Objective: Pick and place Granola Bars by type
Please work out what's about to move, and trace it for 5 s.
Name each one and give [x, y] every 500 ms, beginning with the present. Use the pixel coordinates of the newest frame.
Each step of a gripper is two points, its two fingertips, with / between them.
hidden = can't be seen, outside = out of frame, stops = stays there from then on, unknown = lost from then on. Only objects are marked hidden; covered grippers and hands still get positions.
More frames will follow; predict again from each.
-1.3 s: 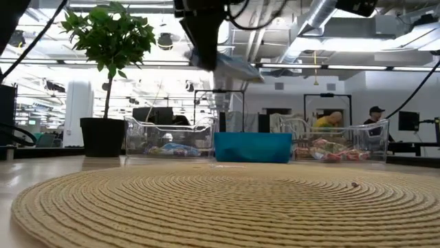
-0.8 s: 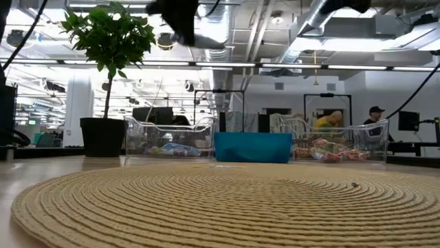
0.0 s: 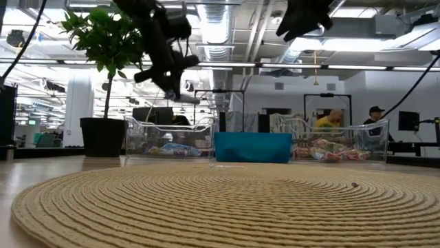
light blue granola bar: [181, 99] [182, 126] [180, 148] stops
robot's left gripper: [176, 97]/[179, 96] [177, 102]/[184, 100] [209, 69]/[217, 65] outside outside outside outside outside outside [221, 51]/[224, 43] [136, 126]/[124, 121]
robot's right gripper: [277, 35]/[284, 40] [277, 36]/[283, 41] outside/[286, 6] outside outside/[353, 5] [364, 17]/[347, 33] [367, 48]/[354, 61] [366, 43]/[353, 56] [367, 46]/[353, 60] stops

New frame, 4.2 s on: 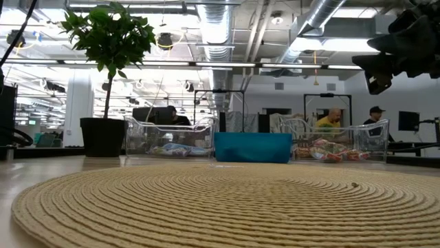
robot's left gripper: outside [173, 107]/[168, 102] [107, 126]/[92, 121] [82, 121]/[64, 116] [109, 80]/[99, 73] [112, 54]/[104, 46] stops

